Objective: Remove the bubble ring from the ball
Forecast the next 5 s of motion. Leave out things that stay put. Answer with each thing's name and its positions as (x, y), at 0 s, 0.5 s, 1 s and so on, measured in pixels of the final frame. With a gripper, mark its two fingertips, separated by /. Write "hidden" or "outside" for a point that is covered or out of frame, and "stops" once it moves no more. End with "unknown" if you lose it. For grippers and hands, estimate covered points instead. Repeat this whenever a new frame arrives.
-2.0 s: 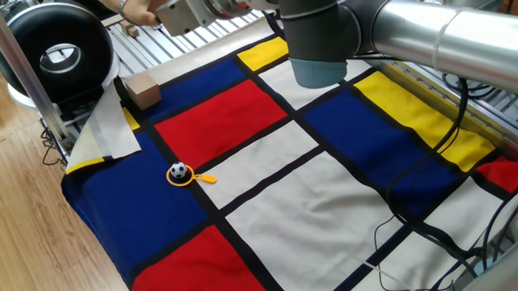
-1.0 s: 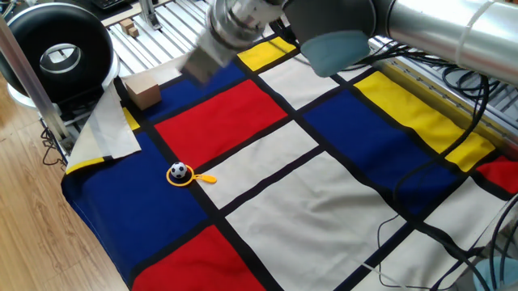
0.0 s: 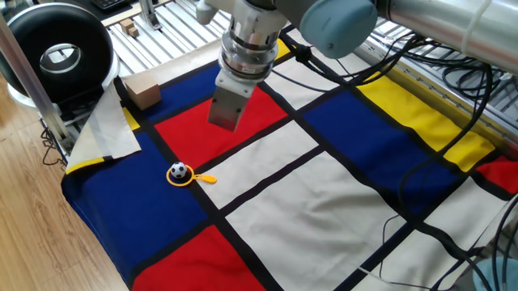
gripper: (229, 115)/(225, 125) (250, 120)/(246, 130) (251, 120)/(247, 131) (234, 131)/(230, 142) (216, 144)/(212, 154) (205, 155)/(200, 166) (198, 163)/(193, 173) (196, 165)/(191, 175) (197, 168)/(190, 178) (201, 171)/(193, 181) (204, 173)/(196, 183)

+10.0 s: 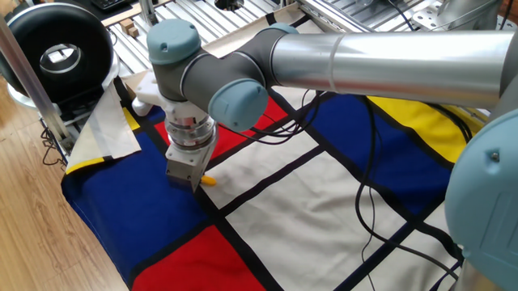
yellow bubble ring: (191, 176) (189, 175) (187, 171) (184, 164) (172, 154) (162, 153) (160, 167) (157, 172) (156, 175) (172, 184) (194, 202)
gripper: (198, 176)/(197, 180) (196, 175)/(194, 179) (194, 171)/(193, 175) (192, 164)/(191, 169) (180, 154)/(179, 158) (170, 154)/(169, 158) (168, 169)/(166, 173) (166, 174)/(163, 178) (164, 179)/(162, 183) (180, 188)/(177, 192) (203, 205)/(199, 208)

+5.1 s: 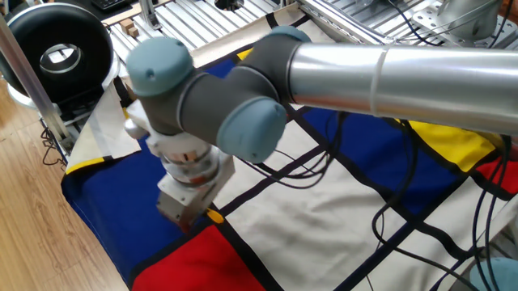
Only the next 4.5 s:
yellow bubble ring: (198, 206) (210, 215) stops
gripper: (207, 209)/(204, 212) (218, 219)/(215, 222) (224, 220)/(221, 223) (219, 219)/(215, 222) (221, 214)/(212, 223) (219, 204)/(210, 213) (214, 181)/(204, 192) (223, 159)/(214, 169) (241, 155)/(234, 165) (248, 158)/(241, 168)

